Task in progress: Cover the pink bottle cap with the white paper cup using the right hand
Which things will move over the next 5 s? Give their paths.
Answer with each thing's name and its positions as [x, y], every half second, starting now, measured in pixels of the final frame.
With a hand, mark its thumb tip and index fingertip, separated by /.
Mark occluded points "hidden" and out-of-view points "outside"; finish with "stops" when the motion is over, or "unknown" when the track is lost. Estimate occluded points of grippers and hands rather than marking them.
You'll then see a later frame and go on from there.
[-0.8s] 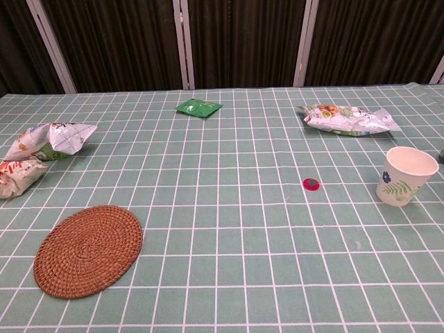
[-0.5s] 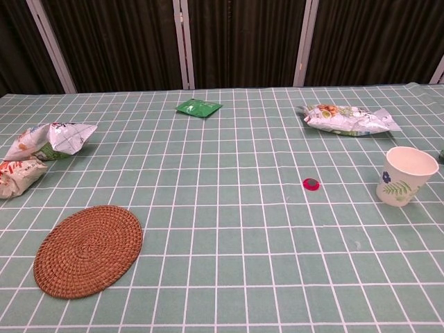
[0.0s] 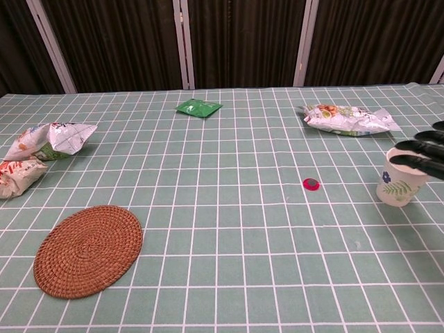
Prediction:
white paper cup with leaf print: [405, 176] [405, 176] [408, 175] [378, 169] [337, 177] [305, 202] [316, 216] [323, 228] hidden [323, 212] [315, 166]
right robot hand: [443, 201]/[390, 160] [416, 203]/[343, 180] [425, 193]/[359, 171] [386, 185]/[342, 161] [339, 193]/[308, 168] [310, 224]/[268, 184] [330, 237]/[262, 180] [327, 249]/[255, 218] [333, 255]/[264, 236] [328, 242]/[267, 221] [303, 184]/[266, 143]

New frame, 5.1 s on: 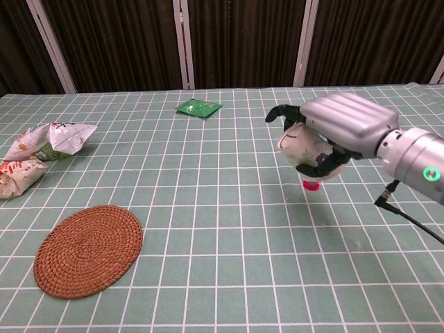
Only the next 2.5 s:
white paper cup with leaf print: [312, 151] [298, 155] [303, 155] [318, 169] [321, 172] [321, 172]
right robot hand: [296, 167]/[266, 121] [281, 162]/[269, 118] [286, 161]/[277, 118] [291, 177]/[280, 114] [317, 163]/[304, 79] outside

